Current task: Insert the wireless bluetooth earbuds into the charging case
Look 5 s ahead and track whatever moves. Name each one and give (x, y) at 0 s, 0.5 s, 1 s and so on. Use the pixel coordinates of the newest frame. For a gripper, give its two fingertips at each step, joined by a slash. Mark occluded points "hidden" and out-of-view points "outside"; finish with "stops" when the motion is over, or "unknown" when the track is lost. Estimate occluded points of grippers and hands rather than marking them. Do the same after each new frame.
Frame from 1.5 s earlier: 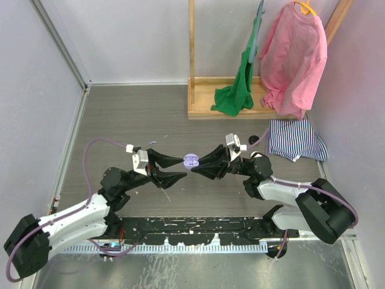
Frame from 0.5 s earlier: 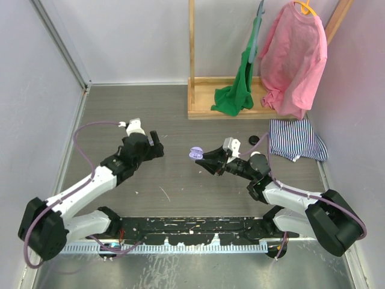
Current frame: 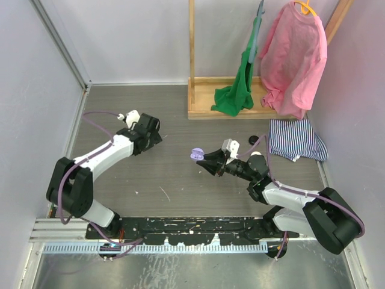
robot's left gripper: (140, 148)/(155, 139) (144, 145)/(152, 137) (146, 146)/(151, 142) (148, 144)/(150, 142) (157, 154)/(159, 154) (170, 162)/(173, 163) (166, 159)/(176, 163) (163, 155)/(177, 158) (164, 159)/(178, 162) (161, 163)/(173, 165) (161, 162)/(171, 164)

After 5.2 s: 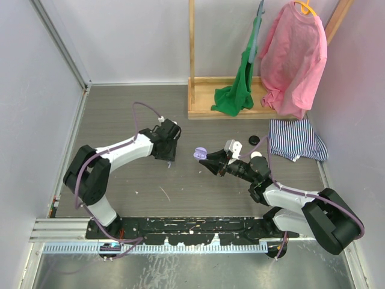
purple charging case: (200, 154) (200, 154) (200, 154) (200, 154) (198, 154) (197, 150) (194, 148) (194, 146) (195, 148) stops
purple earbud: (169, 164) (169, 164) (169, 164) (169, 162) (171, 154) (179, 145) (185, 143) (191, 145) (193, 149) stops
robot's left gripper: (165, 159)/(172, 159) (166, 160)/(171, 160) (167, 161)/(170, 162) (167, 161)/(169, 161) (170, 148)/(173, 148) (177, 138)/(178, 139) (181, 135)/(183, 136) (189, 140)/(190, 141) (190, 143)/(192, 145) (192, 145)/(193, 147) (188, 143)/(193, 150)
robot's right gripper: (200, 160)/(202, 155) (200, 160)/(202, 155) (200, 160)/(202, 155) (200, 160)/(202, 155) (198, 160)/(200, 155) (196, 155)/(199, 151) (194, 153)/(196, 149) (192, 152)/(195, 148) (193, 155)/(195, 150) stops

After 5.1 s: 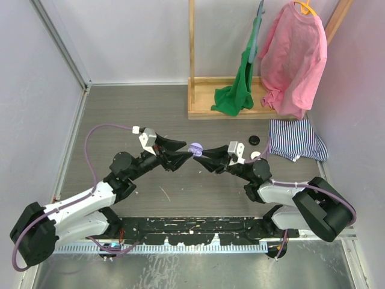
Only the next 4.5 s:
purple charging case: (196, 149) (194, 153) (191, 154) (190, 155) (189, 156) (200, 151) (227, 151) (237, 152) stops
robot's left gripper: (186, 143)/(192, 152) (182, 141)/(190, 151) (189, 153)/(195, 158) (191, 152)/(194, 157) (188, 151)/(191, 158) (158, 153)/(172, 158) (133, 155)/(152, 155) (131, 157)/(151, 156) (124, 158)/(142, 155) (104, 166)/(122, 165)
robot's right gripper: (194, 156)/(196, 151) (192, 160)/(194, 154) (190, 161)/(191, 156) (189, 161)/(190, 156) (189, 162)/(190, 157) (201, 154)/(204, 152) (227, 153)/(231, 154) (235, 152)/(245, 157) (238, 150)/(255, 157) (250, 152)/(268, 157)

